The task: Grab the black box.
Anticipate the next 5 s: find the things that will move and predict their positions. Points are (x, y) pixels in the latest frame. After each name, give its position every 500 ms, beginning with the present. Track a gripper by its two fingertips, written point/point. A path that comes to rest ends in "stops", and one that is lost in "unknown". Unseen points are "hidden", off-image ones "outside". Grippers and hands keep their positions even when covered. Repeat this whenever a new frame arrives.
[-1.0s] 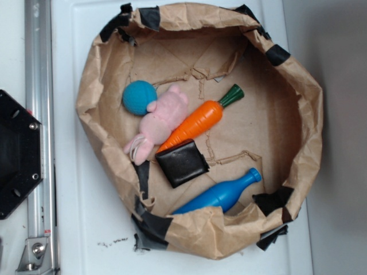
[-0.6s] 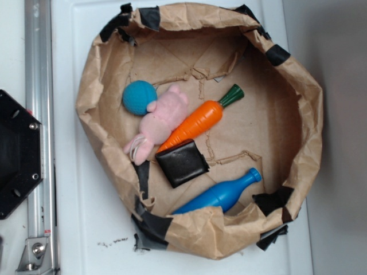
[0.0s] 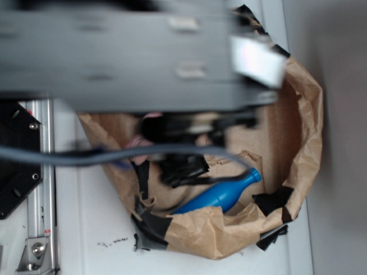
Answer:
black box: (182, 163) (182, 163) (182, 163) hidden hidden hidden hidden (227, 124) (231, 121) stops
robot's right gripper: (178, 81)/(174, 151) (203, 98)/(184, 147) (196, 133)/(163, 175) (225, 166)/(185, 195) (206, 175)/(161, 199) (203, 162)/(167, 187) (210, 149)/(176, 175) (241, 103)/(214, 135) (223, 80)/(209, 102) (239, 77)/(212, 121) (238, 99)/(213, 140)

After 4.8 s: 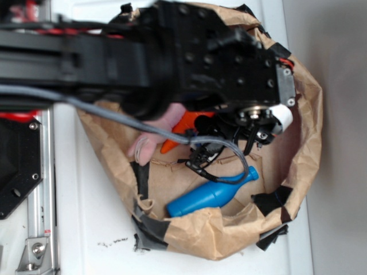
black box: (231, 121) hidden hidden hidden hidden hidden (225, 116) (225, 116) (225, 116) hidden hidden
orange toy carrot: (197, 115) (195, 114) (194, 114) (192, 116) (191, 117) stops
robot's right gripper: (242, 95)/(215, 138) (236, 100)/(213, 139) (227, 98)/(212, 129) (228, 85)/(222, 103) (237, 100)/(231, 144) (231, 106)/(223, 149) (226, 90)/(221, 117) (236, 84)/(230, 113) (238, 81)/(227, 132) (229, 105)/(219, 153) (235, 107)/(226, 148)

